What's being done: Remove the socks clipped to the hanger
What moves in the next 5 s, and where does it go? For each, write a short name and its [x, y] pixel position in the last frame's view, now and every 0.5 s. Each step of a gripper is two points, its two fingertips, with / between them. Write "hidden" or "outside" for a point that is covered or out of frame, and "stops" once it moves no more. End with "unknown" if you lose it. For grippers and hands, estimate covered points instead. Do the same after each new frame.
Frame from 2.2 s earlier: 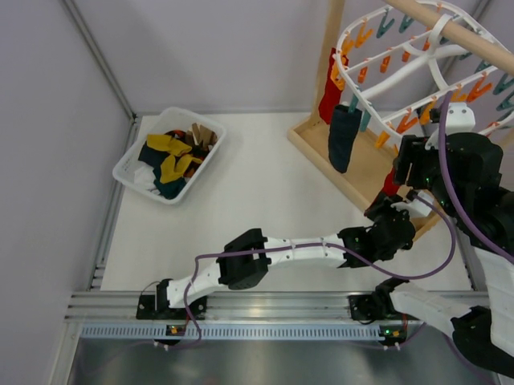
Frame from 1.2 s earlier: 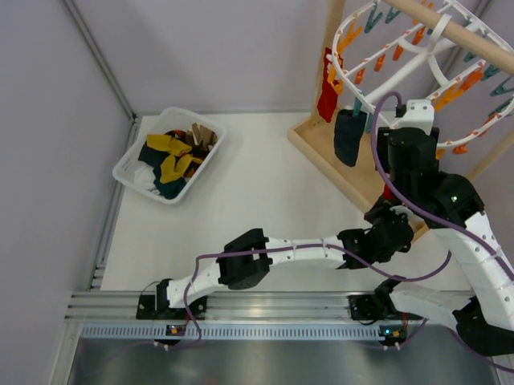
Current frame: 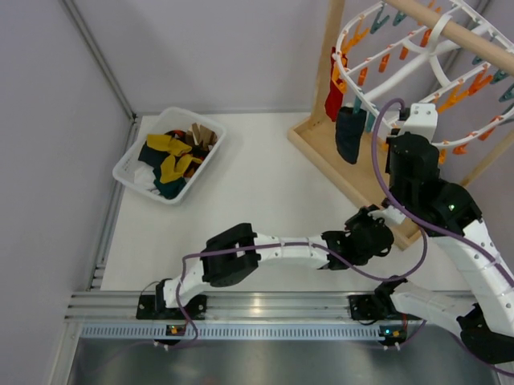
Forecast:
red sock: [384, 205] [302, 174] [213, 146] [187, 129] [186, 139] stops
dark teal sock: [349, 135] [349, 143] [349, 134] [348, 135] [348, 133] [347, 134] [347, 134] [347, 134] [345, 136] [383, 157] [407, 177]
red sock with white pattern: [336, 85] [329, 94] [342, 90] [343, 90] [344, 89] [341, 91] [343, 90] [341, 91] [340, 92] [335, 107] [322, 139]
white round clip hanger: [431, 69] [432, 74] [434, 76] [435, 77] [435, 78] [435, 78] [435, 78] [435, 78] [434, 79] [431, 80] [429, 74]
robot's left gripper: [362, 207]/[362, 207] [284, 173]/[284, 173] [205, 149]/[205, 149] [171, 136]/[194, 123] [254, 132]/[279, 131] [323, 137]/[336, 151] [336, 135]/[345, 150] [345, 140]/[346, 141] [341, 149]/[341, 149] [386, 188]/[386, 188] [402, 201]/[402, 201]
robot's right gripper: [401, 147]/[410, 148] [388, 154]/[426, 157] [383, 182]/[422, 180] [382, 186]/[420, 184] [385, 194]/[422, 191] [380, 203]/[413, 195] [377, 209]/[408, 196] [371, 211]/[401, 197] [372, 211]/[401, 196] [432, 183]/[470, 180] [396, 151]/[438, 149]

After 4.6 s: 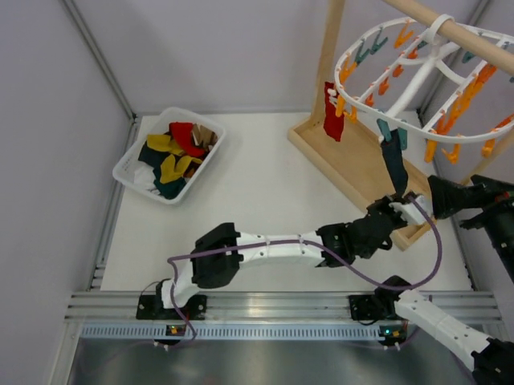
dark teal sock: [394, 164] [407, 179] [401, 185] hidden hidden [404, 188] hidden hidden [366, 214] hidden [206, 144]
red sock with white pattern: [333, 111] [322, 144] [329, 155] [345, 152] [336, 158] [340, 151] [337, 154] [338, 144] [335, 149] [335, 142] [329, 140]
white round clip hanger: [430, 80] [428, 72] [426, 69] [425, 68] [425, 68] [424, 67] [426, 67] [430, 66] [430, 68] [429, 71] [429, 75]
robot's left gripper: [397, 193]/[397, 193] [401, 200]/[401, 200] [401, 196]/[401, 196] [401, 198]/[401, 198] [403, 203]/[403, 203] [399, 207]/[399, 207] [397, 204]/[397, 204] [395, 207]/[395, 207] [386, 212]/[386, 212] [285, 156]/[285, 156] [205, 138]/[205, 138]
robot's right gripper: [432, 175]/[473, 174] [392, 149]/[432, 147] [392, 147]/[429, 145] [393, 148]/[423, 147] [398, 146]/[427, 147] [408, 149]/[436, 150] [408, 142]/[432, 143] [416, 137]/[432, 137] [421, 136]/[428, 136] [392, 140]/[431, 145] [409, 153]/[453, 161]

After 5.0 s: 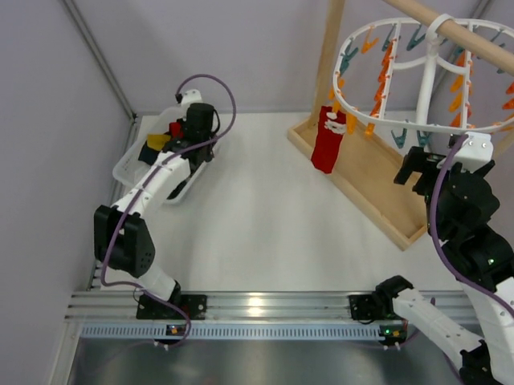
dark teal sock: [206, 144] [199, 139] [195, 136] stops
red sock with white pattern: [328, 140] [328, 141] [330, 141] [331, 141] [331, 141] [335, 148] [345, 152] [366, 165] [381, 178] [385, 186] [384, 189]
white round clip hanger: [429, 75] [429, 75] [429, 75] [428, 75] [428, 74] [429, 73] [427, 75] [422, 77] [416, 74] [415, 72] [419, 74]
robot's left gripper: [197, 133]/[197, 133] [173, 142]/[196, 131] [229, 138]/[253, 134] [302, 150]/[312, 163] [331, 135]/[335, 151] [340, 170]/[340, 170] [345, 164]/[345, 164] [365, 188]/[365, 188] [367, 189]/[367, 189] [370, 189]/[370, 189] [374, 193]/[374, 193]
robot's right gripper: [408, 155]/[451, 162] [400, 157]/[442, 161] [391, 168]/[432, 171] [376, 186]/[413, 181] [365, 195]/[398, 182] [361, 197]/[393, 183] [382, 180]/[416, 173] [367, 157]/[401, 153] [389, 147]/[419, 146] [405, 153]/[435, 155] [398, 152]/[424, 155]

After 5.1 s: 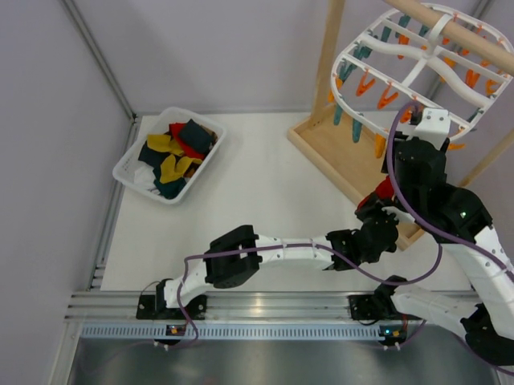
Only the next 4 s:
red sock with white pattern: [383, 189] [382, 193] [371, 203] [279, 178] [216, 157] [179, 142] stops
robot's left gripper: [374, 194]/[374, 194] [374, 195]/[374, 195] [359, 200]/[359, 200] [261, 170]/[261, 170] [183, 150]/[183, 150] [171, 159]/[195, 146] [164, 173]/[194, 167] [153, 201]/[184, 198] [155, 202]/[185, 198]
robot's right gripper: [398, 150]/[422, 153] [408, 148]/[417, 149] [408, 150]/[420, 152] [387, 162]/[427, 168] [369, 192]/[404, 191] [361, 197]/[395, 195] [359, 197]/[394, 198] [386, 194]/[423, 197] [386, 198]/[423, 201]

